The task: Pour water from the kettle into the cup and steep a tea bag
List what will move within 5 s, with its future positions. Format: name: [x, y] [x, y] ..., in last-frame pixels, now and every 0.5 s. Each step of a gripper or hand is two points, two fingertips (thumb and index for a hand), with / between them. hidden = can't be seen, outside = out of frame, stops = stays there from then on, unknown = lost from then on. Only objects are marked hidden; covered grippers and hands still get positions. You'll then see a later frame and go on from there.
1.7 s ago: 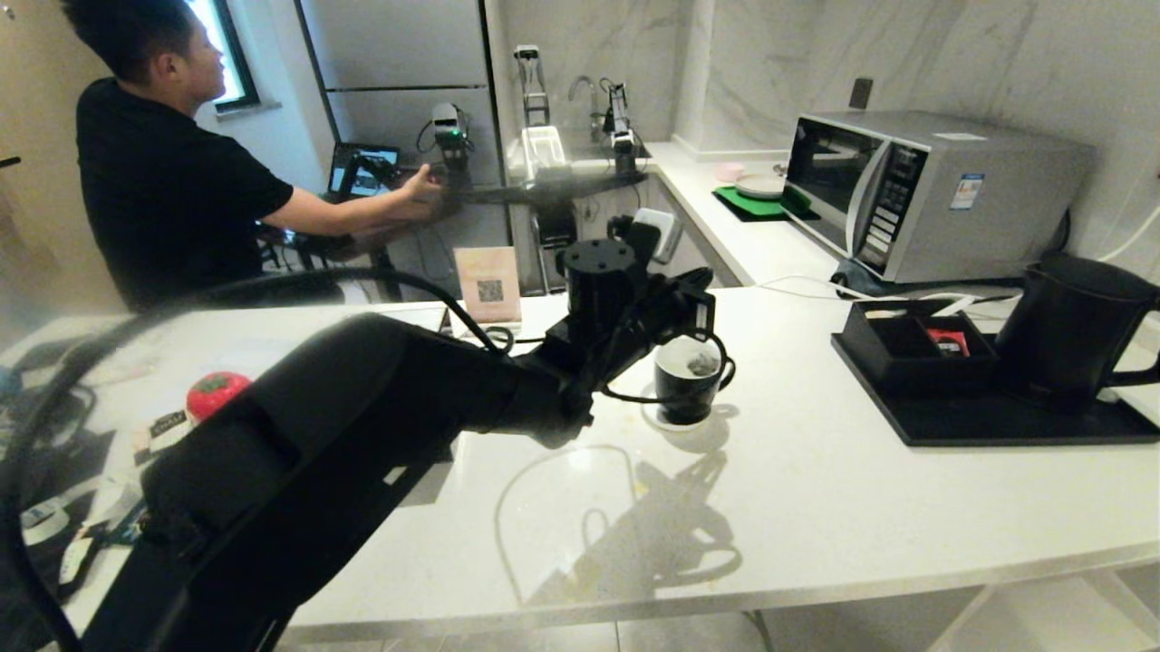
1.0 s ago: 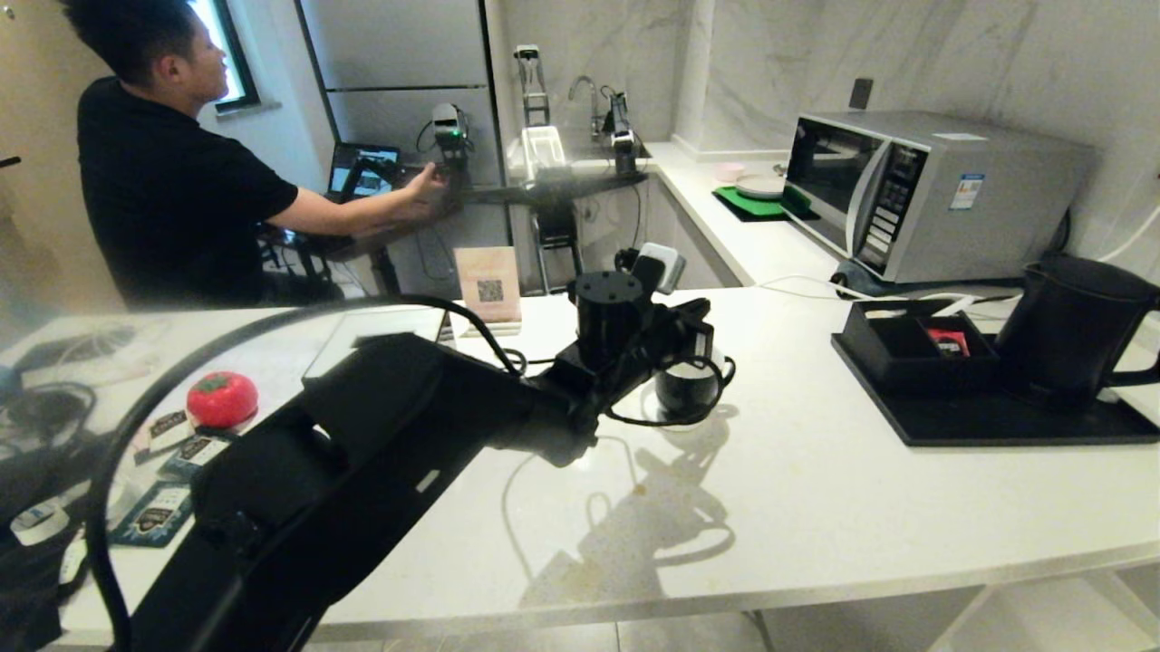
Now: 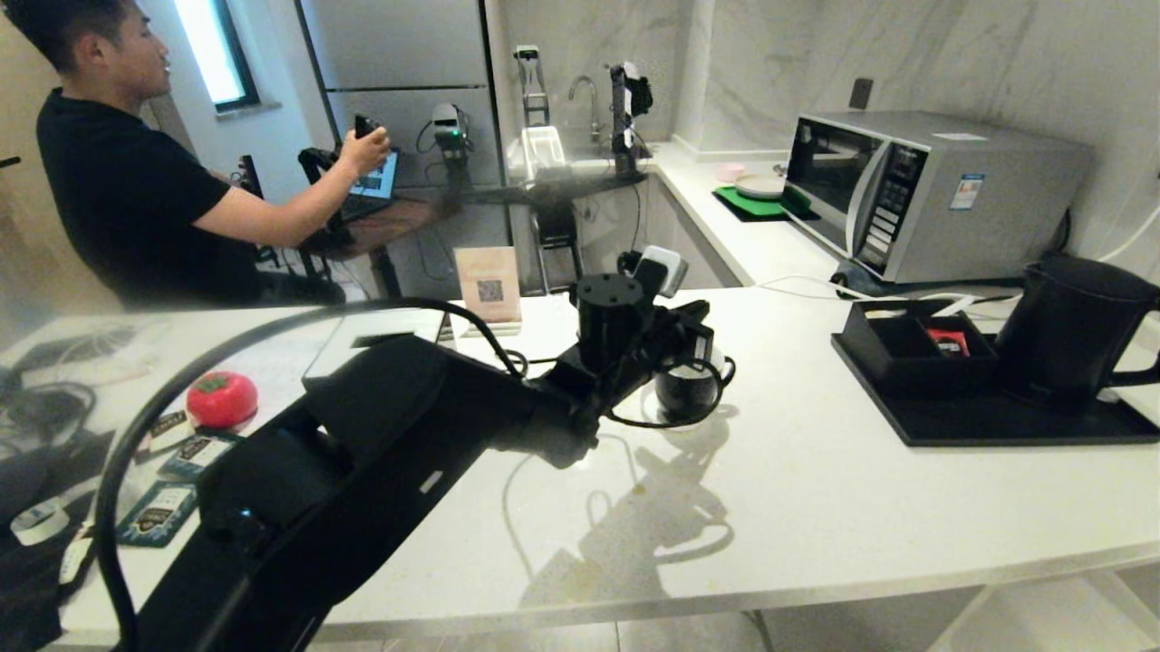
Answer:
tea bag: hidden hidden [694, 344] [695, 342] [693, 353] [689, 368] hidden hidden hidden hidden [689, 335]
hand on the right: [355, 130]/[382, 129] [365, 140]/[389, 152] [375, 150]/[395, 176] [348, 120]/[366, 113] [354, 123]/[369, 116] [361, 129]/[375, 122] [377, 135]/[396, 129] [391, 141]/[411, 137] [401, 146]/[417, 147] [413, 155]/[428, 159] [426, 163]/[439, 172]
robot's left gripper: [704, 304]/[706, 305] [706, 279]/[708, 279] [704, 247]/[706, 247] [704, 242]/[705, 242] [703, 255]/[704, 256] [692, 292]/[694, 292] [692, 298]/[694, 299] [693, 297]/[694, 297] [693, 296]/[695, 297] [696, 270]/[698, 270] [699, 233]/[701, 233]

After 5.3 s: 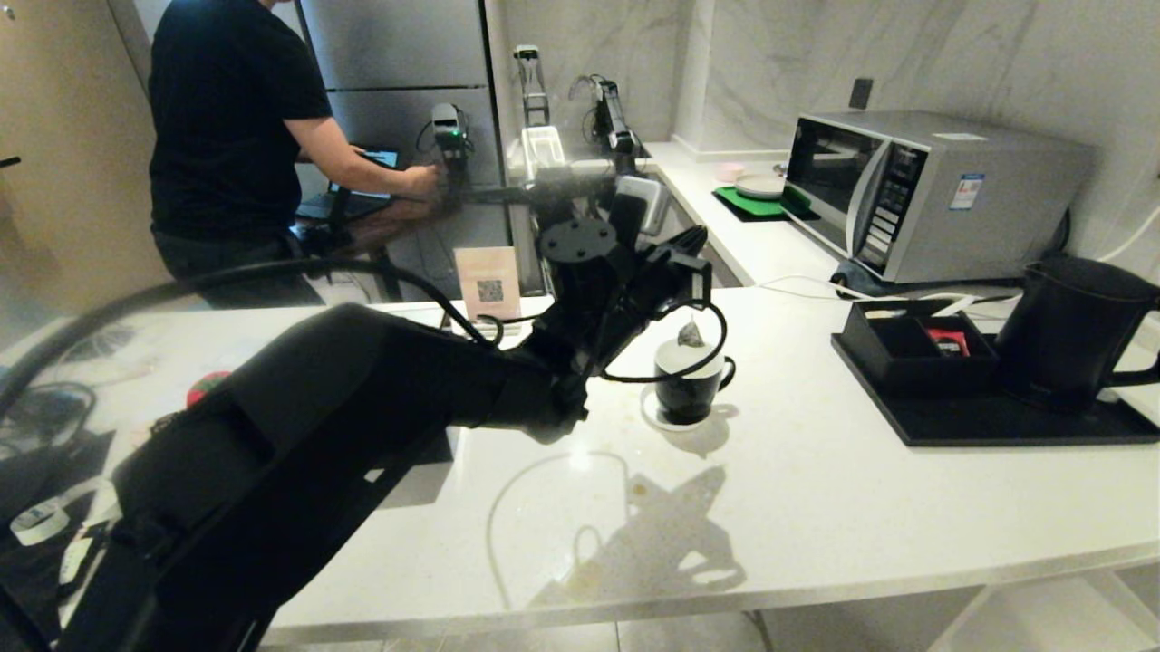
tea bag: [691, 335] [687, 348] hidden hidden hidden hidden [686, 353] [676, 327] [676, 311] [657, 302] [584, 275]
small yellow bowl: hidden hidden hidden hidden hidden hidden hidden [596, 135] [574, 102] [584, 103] hidden
hand on the right: [431, 168]/[444, 179] [441, 171]/[450, 179] [444, 172]/[453, 179] [445, 172]/[454, 179] [445, 172]/[455, 179] [437, 166]/[448, 173] [414, 149]/[430, 157] [399, 141]/[408, 160] [404, 156]/[408, 168] [401, 144]/[421, 160] [379, 130]/[393, 143]
robot's left gripper: [698, 231]/[700, 231] [698, 259]/[700, 259] [697, 298]/[698, 298] [695, 317]/[697, 318] [696, 318]/[697, 318] [696, 295]/[698, 295] [696, 258]/[698, 258] [687, 226]/[689, 226] [673, 202]/[675, 203] [651, 187]/[653, 187] [586, 161]/[588, 161]

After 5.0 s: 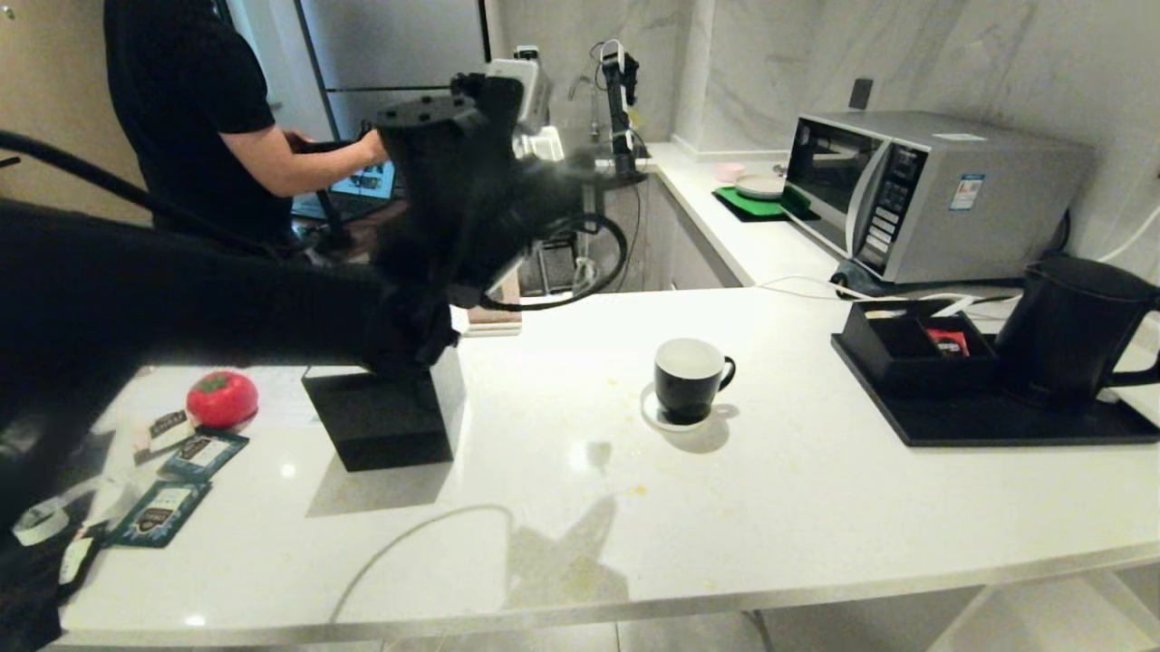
tea bag: [584, 275] [541, 278] [498, 281] [432, 291] [407, 279] [387, 284] [394, 306] [404, 326] [387, 330] [372, 333] [372, 333]
hand on the right: [379, 130]/[393, 143] [404, 130]/[417, 141] [430, 130]/[440, 139] [436, 132]/[444, 148] [442, 137]/[449, 153] [439, 134]/[445, 150] [424, 139]/[429, 156] [414, 150]/[417, 165] [418, 157]/[422, 171] [423, 163]/[426, 176] [426, 171]/[426, 184]
robot's left gripper: [586, 161]/[588, 161] [502, 133]/[504, 133] [456, 150]/[458, 150] [406, 168]/[409, 169] [389, 170]/[391, 170] [376, 179]/[378, 179] [360, 194]/[361, 194] [369, 219]/[370, 220] [364, 252]/[365, 253] stops

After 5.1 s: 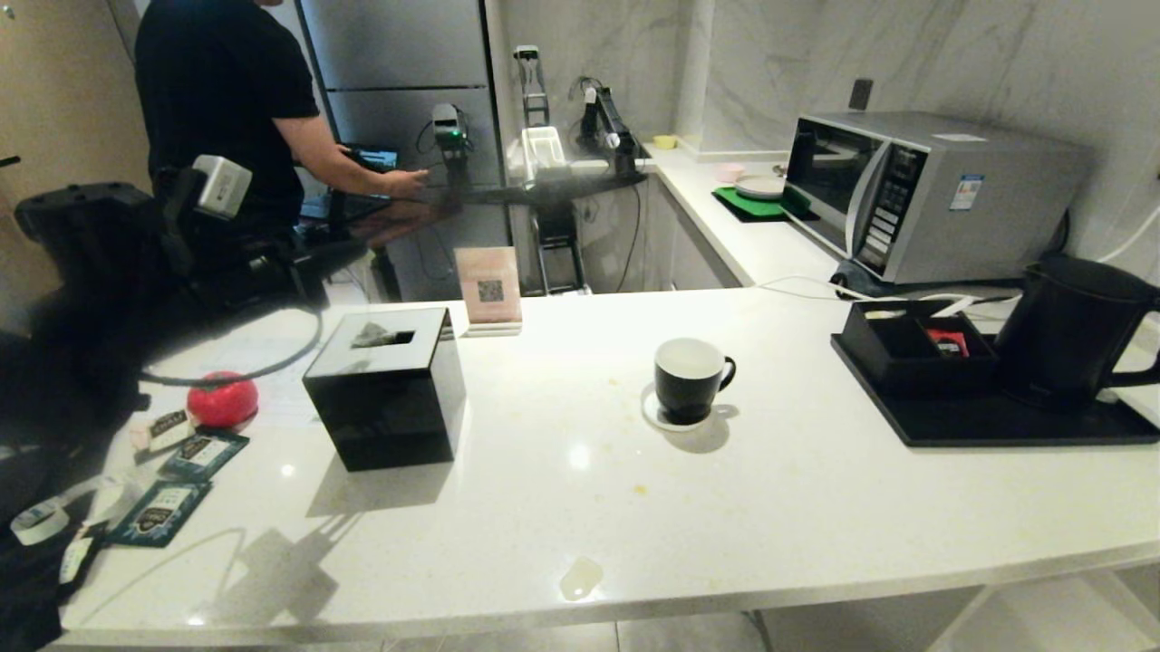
hand on the right: [426, 172]/[426, 185] [429, 177]/[429, 189] [430, 181]/[431, 192] [431, 182]/[433, 193] [425, 173]/[430, 185] [411, 153]/[424, 168] [403, 148]/[403, 164] [408, 155]/[407, 170] [411, 149]/[422, 167] [410, 139]/[419, 144] [418, 146]/[427, 155]
robot's left gripper: [364, 247]/[366, 247] [372, 242]/[374, 242] [372, 249]/[373, 249] [376, 273]/[377, 273] [378, 307]/[379, 308] [380, 313]/[382, 313] [363, 305]/[398, 312] [350, 290]/[400, 301] [338, 275]/[396, 289] [340, 260]/[370, 269] [323, 257]/[325, 257]

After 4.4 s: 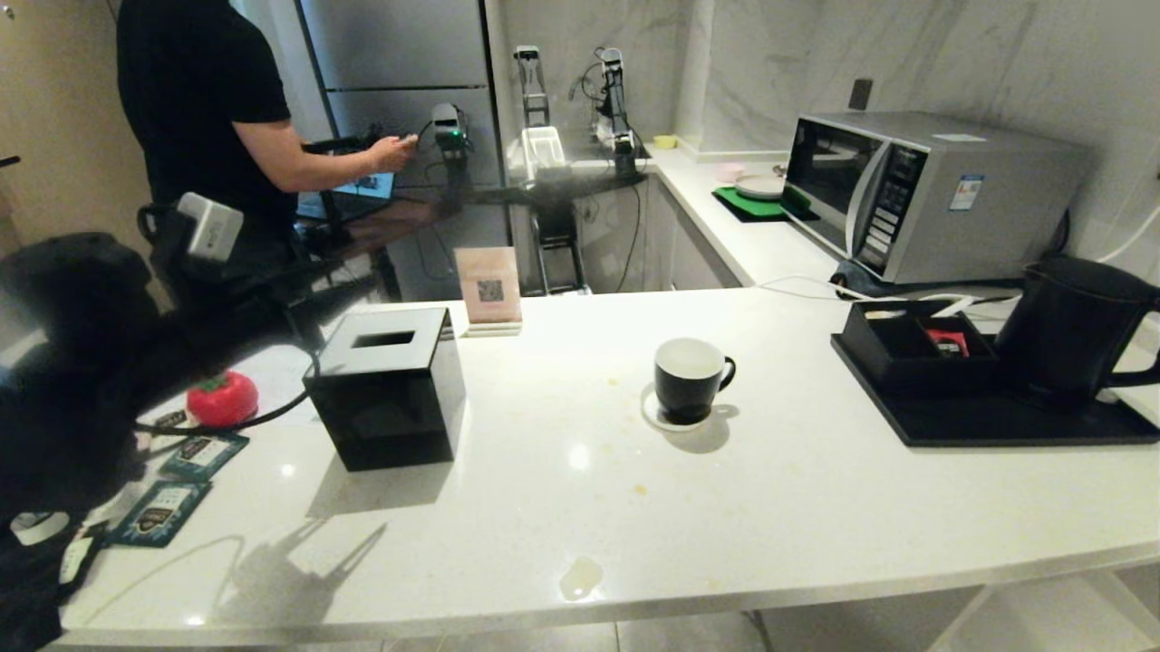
hand on the right: [408, 138]/[417, 141] [416, 144]/[426, 152] [425, 151]/[434, 164] [433, 157]/[442, 174] [435, 154]/[440, 170] [400, 134]/[414, 138] [413, 161]/[427, 167] [423, 171]/[430, 178] [428, 174]/[431, 183] stops
robot's left gripper: [341, 264]/[377, 275] [334, 257]/[336, 258] [282, 306]/[285, 307] [175, 412]/[177, 413] [5, 481]/[9, 481] outside outside outside outside stops

